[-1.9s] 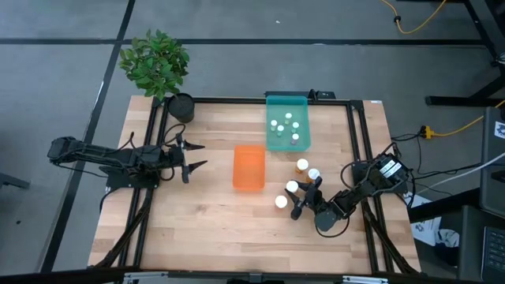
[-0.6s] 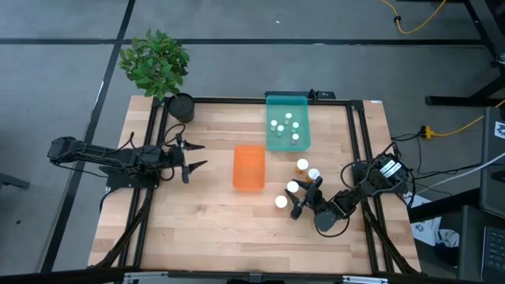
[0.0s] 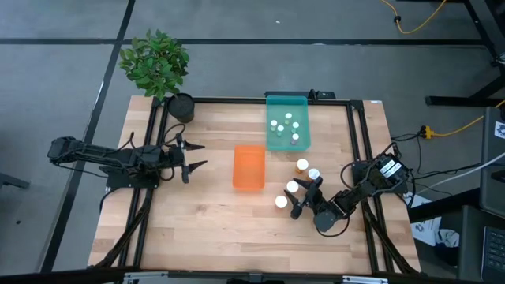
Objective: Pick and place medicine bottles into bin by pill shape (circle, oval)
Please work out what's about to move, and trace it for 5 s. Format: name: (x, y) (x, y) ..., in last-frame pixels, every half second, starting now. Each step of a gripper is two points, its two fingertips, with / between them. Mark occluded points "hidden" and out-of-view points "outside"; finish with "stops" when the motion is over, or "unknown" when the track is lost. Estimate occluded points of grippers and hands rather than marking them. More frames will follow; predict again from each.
robot's right gripper: (284, 190)/(293, 179) (284, 190)/(293, 178) (284, 186)/(295, 173) (288, 193)/(295, 174) (291, 196)/(294, 178) (298, 212)/(296, 193) (295, 200)/(293, 181) (289, 205)/(285, 187) (288, 210)/(280, 194) (285, 207)/(278, 192) (283, 210)/(276, 195)

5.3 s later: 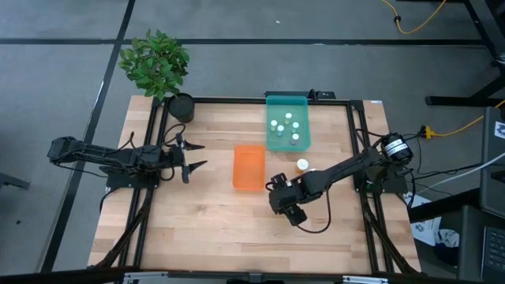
robot's right gripper: (282, 210)/(275, 195) (279, 204)/(275, 194) (261, 181)/(257, 170) (249, 163)/(246, 153) (247, 163)/(244, 154) (247, 165)/(244, 154) (249, 166)/(245, 154) (280, 175)/(276, 163) (297, 184)/(295, 170) (301, 189)/(299, 176) (301, 194)/(297, 179)

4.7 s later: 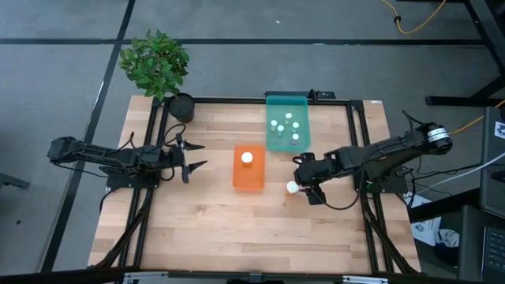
amber pill bottle with white cap: (291, 189) (291, 189) (291, 189) (291, 189) (274, 177) (260, 169) hidden hidden (245, 178) stops
robot's right gripper: (300, 191)/(297, 177) (300, 196)/(297, 180) (292, 196)/(288, 180) (290, 193)/(287, 181) (277, 185)/(274, 174) (253, 176)/(250, 166) (243, 181)/(240, 171) (243, 183)/(240, 171) (251, 180)/(248, 166) (293, 168)/(293, 154) (329, 172)/(335, 160)

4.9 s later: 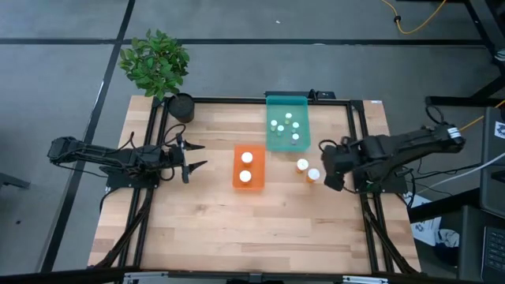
amber pill bottle with white cap: (312, 176) (312, 176) (312, 176) (311, 175) (299, 174) (288, 173) (281, 173) hidden hidden hidden hidden
robot's right gripper: (326, 171)/(331, 158) (325, 187)/(330, 176) (312, 181)/(316, 169) (306, 179)/(310, 168) (306, 181)/(309, 172) (296, 186)/(298, 176) (266, 174)/(266, 164) (253, 173)/(253, 164) (251, 167)/(252, 159) (253, 165)/(254, 154) (252, 163)/(254, 149)

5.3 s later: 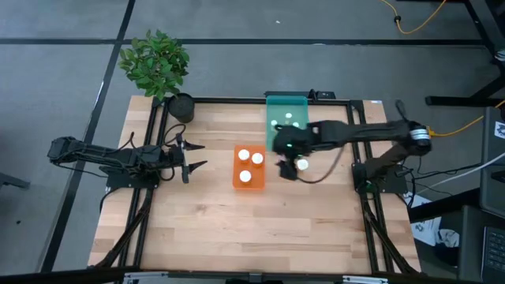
amber pill bottle with white cap: (301, 166) (301, 166) (301, 166) (301, 165) (295, 164) (285, 164) (260, 168) (259, 171) (257, 175) stops
robot's right gripper: (272, 164)/(274, 150) (317, 175)/(322, 163) (304, 177)/(308, 165) (298, 169)/(303, 157) (296, 168)/(301, 158) (282, 166)/(284, 157) (258, 172)/(259, 162) (254, 179)/(255, 169) (253, 181)/(254, 170) (251, 182)/(252, 169) (257, 175)/(259, 162)

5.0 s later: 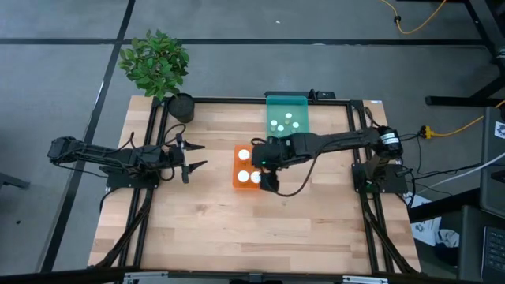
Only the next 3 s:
robot's right gripper: (257, 175)/(259, 162) (291, 182)/(291, 167) (312, 175)/(311, 161) (316, 179)/(314, 165) stops

